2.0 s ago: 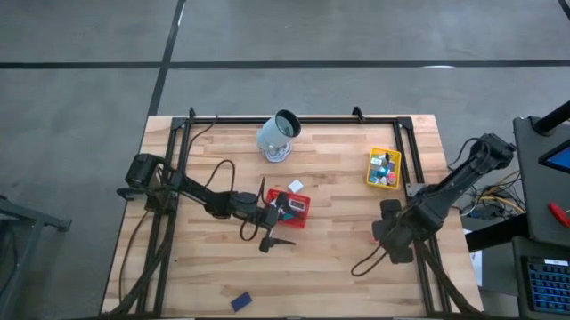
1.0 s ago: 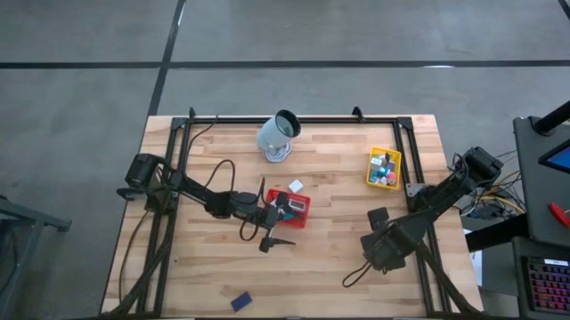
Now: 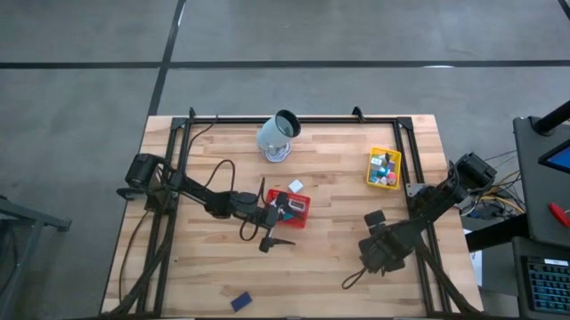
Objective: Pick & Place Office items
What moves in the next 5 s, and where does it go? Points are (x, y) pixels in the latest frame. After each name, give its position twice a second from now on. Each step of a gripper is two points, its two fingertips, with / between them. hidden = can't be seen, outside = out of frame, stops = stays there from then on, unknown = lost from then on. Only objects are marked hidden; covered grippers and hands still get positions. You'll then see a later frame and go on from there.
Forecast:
small pink and white item: hidden hidden hidden hidden (374, 188) (378, 178) (380, 172) hidden hidden hidden hidden
robot's right gripper: (379, 245)/(376, 237) (377, 243)/(375, 237) (365, 237)/(363, 230) (362, 212)/(364, 207) (373, 192)/(377, 187) (379, 180)/(384, 176) (381, 175)/(386, 171) (382, 170)/(388, 166) (381, 167)/(386, 163) (381, 167)/(386, 164) (380, 172)/(385, 169)

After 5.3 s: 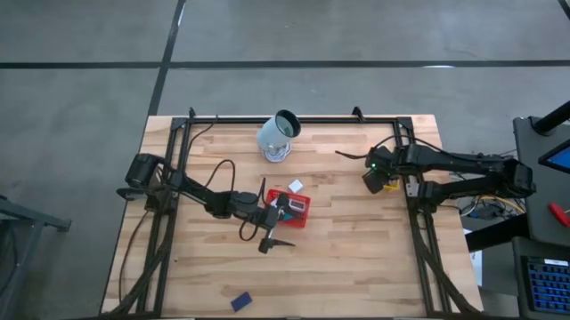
robot's right gripper: (380, 175)/(385, 172) (378, 177)/(382, 174) (372, 175)/(379, 170) (372, 176)/(380, 170) (370, 176)/(381, 168) (357, 166)/(367, 155) (333, 173)/(339, 159) (336, 188)/(338, 172) (347, 201)/(346, 183) (363, 215)/(358, 197) (370, 214)/(366, 196)

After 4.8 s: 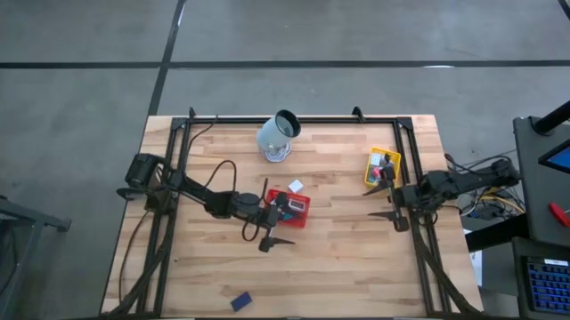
robot's left gripper: (303, 219)/(295, 244) (290, 226)/(282, 251) (273, 239)/(265, 264) (266, 246)/(258, 271) (247, 261)/(242, 286) (249, 276)/(247, 302) (245, 285)/(247, 312) (242, 286)/(246, 311) stops
robot's right gripper: (368, 214)/(363, 197) (371, 214)/(367, 196) (369, 207)/(366, 190) (366, 200)/(365, 183) stops

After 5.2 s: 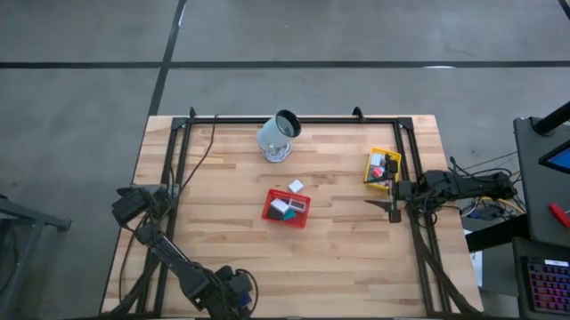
dark blue box: (241, 300) hidden hidden hidden hidden hidden hidden (244, 287) (254, 267) (260, 236) (271, 216)
robot's left gripper: (240, 289)/(248, 311) (237, 282)/(244, 306) (235, 283)/(241, 307) (228, 280)/(234, 304) (225, 282)/(231, 305) (226, 292)/(227, 302) (238, 285)/(239, 295) (244, 280)/(245, 290) (256, 264)/(258, 274) (264, 231)/(266, 240) (276, 209)/(277, 218)

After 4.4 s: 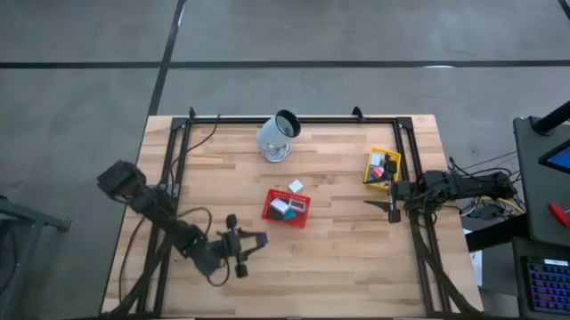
dark blue box: (257, 240) (269, 220) (278, 203) (281, 200) (284, 202) (281, 205) (277, 210) (274, 213) stops
robot's left gripper: (262, 237)/(264, 246) (274, 212)/(276, 221) (279, 199)/(280, 207) (284, 197)/(284, 206) (285, 199)/(285, 208) (282, 202)/(282, 210) (278, 207)/(277, 215) (274, 208)/(274, 216) (274, 208)/(273, 216) (278, 206)/(276, 220) (286, 193)/(284, 209)

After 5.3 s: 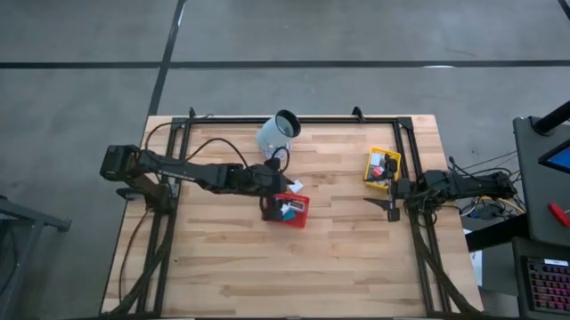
robot's left gripper: (292, 184)/(293, 199) (292, 167)/(294, 182) (298, 171)/(300, 184) (294, 171)/(298, 183) (292, 172)/(299, 183) (292, 180)/(300, 189) (291, 185)/(300, 195) (293, 186)/(298, 193) (294, 186)/(299, 193) (306, 180)/(310, 188) (325, 176)/(328, 185)
robot's right gripper: (364, 199)/(363, 182) (364, 199)/(363, 183) (363, 201)/(362, 186) (366, 209)/(362, 194) (367, 213)/(362, 197) (371, 220)/(365, 205) stops

